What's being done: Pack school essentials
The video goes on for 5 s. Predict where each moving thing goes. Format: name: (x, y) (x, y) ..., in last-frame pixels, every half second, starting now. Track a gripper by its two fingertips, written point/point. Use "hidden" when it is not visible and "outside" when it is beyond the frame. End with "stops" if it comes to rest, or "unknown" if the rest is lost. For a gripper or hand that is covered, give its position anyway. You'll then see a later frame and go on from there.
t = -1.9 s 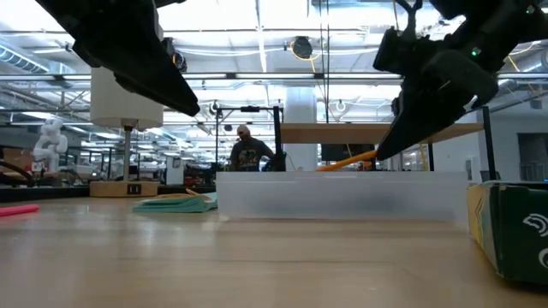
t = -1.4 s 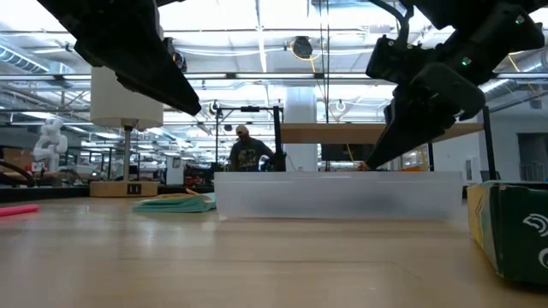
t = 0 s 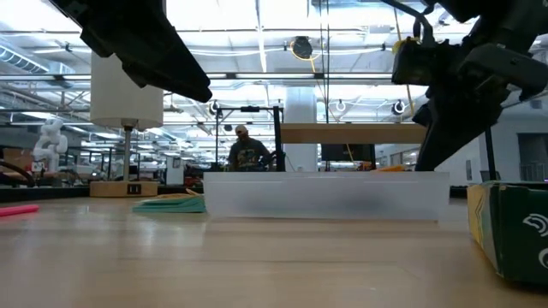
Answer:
translucent plastic pencil box: (326, 196) (325, 196) (325, 196) (325, 196) (327, 196) (327, 196) (322, 196) (319, 196) (316, 196) (303, 196) (301, 196)
robot's left gripper: (210, 97)/(207, 86) (210, 97)/(208, 87) (211, 97)/(208, 86) (214, 93)/(211, 82) (214, 93)/(212, 82) (214, 92)/(212, 82) (215, 92)/(212, 81) (219, 85)/(217, 74) (228, 86)/(228, 75) (229, 87)/(228, 76) (183, 115)/(176, 107)
robot's right gripper: (419, 171)/(419, 171) (408, 157)/(408, 157) (392, 160)/(392, 160) (374, 177)/(374, 177) (389, 176)/(389, 176) (391, 171)/(391, 171) (398, 185)/(398, 185) (389, 185)/(389, 185) (375, 188)/(375, 188) (358, 202)/(358, 202) (371, 135)/(371, 135)

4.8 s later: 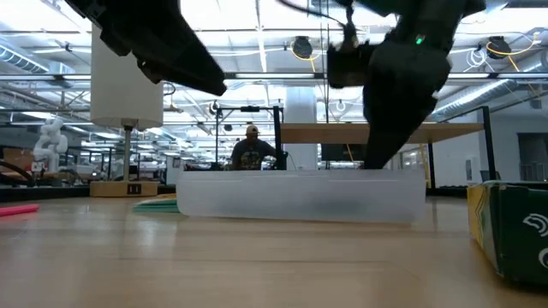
pink pen: (14, 210) (14, 210) (14, 210) (14, 210) (14, 210) (15, 211) (27, 212) (33, 212) (33, 212) (34, 211) (36, 207)
robot's left gripper: (224, 91)/(222, 81) (65, 164)/(44, 163) outside outside/(7, 186) outside outside outside outside outside outside outside
robot's right gripper: (368, 176)/(368, 176) (374, 88)/(374, 88) (375, 81)/(375, 81) (376, 81)/(376, 81) (380, 99)/(380, 99) stops

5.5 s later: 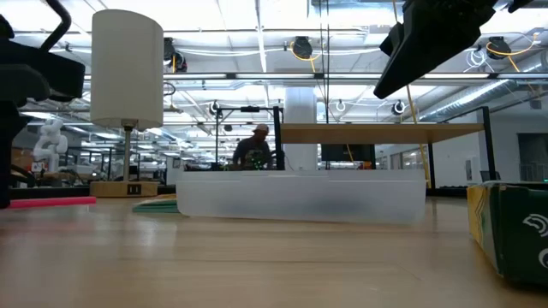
pink pen: (39, 203) (50, 171) (93, 62) hidden hidden hidden hidden hidden hidden hidden hidden
robot's left gripper: outside (25, 175)/(27, 175) (131, 61)/(132, 57) outside outside outside outside outside outside outside outside
robot's right gripper: (378, 94)/(378, 94) (361, 75)/(361, 75) (309, 22)/(309, 22) outside outside outside outside outside outside outside outside

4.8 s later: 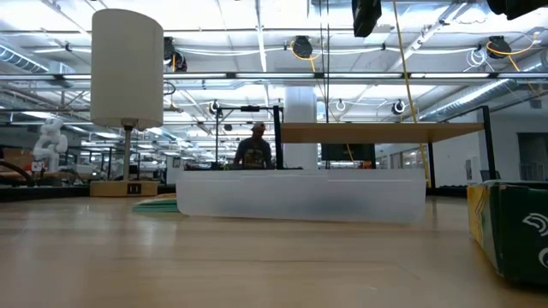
pink pen: hidden hidden (291, 16) (297, 55) (299, 112) (296, 155) hidden hidden hidden hidden hidden
robot's left gripper: outside outside outside (170, 22)/(167, 7) (167, 26)/(163, 13) (168, 26)/(165, 13) (170, 23)/(167, 9) stops
robot's right gripper: outside outside (290, 19)/(290, 20) (308, 67)/(309, 68) (330, 161)/(330, 162) (344, 182)/(344, 182) (350, 198)/(354, 202) (337, 195)/(341, 198) (265, 152)/(267, 155) (275, 165)/(275, 165) (273, 201)/(273, 201)

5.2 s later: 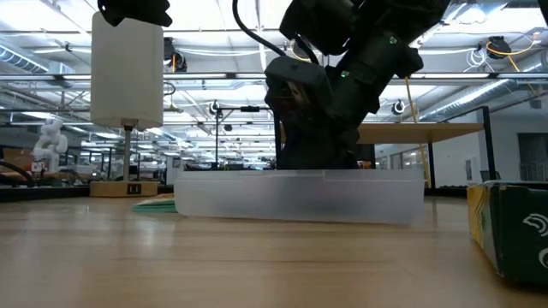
teal accordion sticky notes: (176, 204) (176, 204) (176, 204) (176, 204) (176, 204) (175, 204) (172, 205) (170, 201) (167, 190) (166, 185) (166, 184)
robot's left gripper: (172, 23)/(169, 9) (173, 22)/(170, 8) (173, 26)/(170, 13) (173, 75)/(169, 65) (156, 187)/(136, 207) (167, 202)/(158, 215) (158, 212)/(158, 212) (162, 194)/(162, 194) (162, 162)/(162, 162) stops
robot's right gripper: (274, 201)/(274, 201) (283, 185)/(284, 185) (301, 90)/(301, 90) (339, 58)/(339, 58) (367, 107)/(367, 107) (366, 107)/(366, 107) (366, 106)/(366, 106) (347, 84)/(347, 84) (274, 57)/(275, 58) (199, 118)/(210, 118) (187, 152)/(196, 148)

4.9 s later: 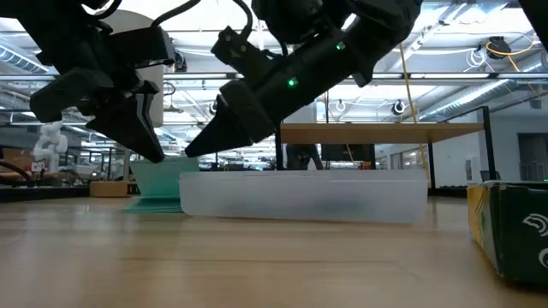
teal accordion sticky notes: (166, 185) (166, 183) (167, 181) (171, 169) (180, 142) (190, 115) (194, 109) (197, 109) (195, 109) stops
robot's left gripper: (161, 161)/(161, 161) (162, 160)/(162, 160) (162, 160)/(162, 160) (139, 112)/(135, 111) (111, 98)/(110, 97) (111, 97)/(111, 95) (113, 99)/(111, 97) (129, 132)/(118, 129) (131, 156)/(119, 152) (128, 188)/(116, 190) (121, 206)/(110, 207)
robot's right gripper: (188, 153)/(197, 149) (180, 171)/(188, 165) (184, 170)/(184, 170) (187, 122)/(187, 122) (213, 20)/(213, 20) outside outside outside stops

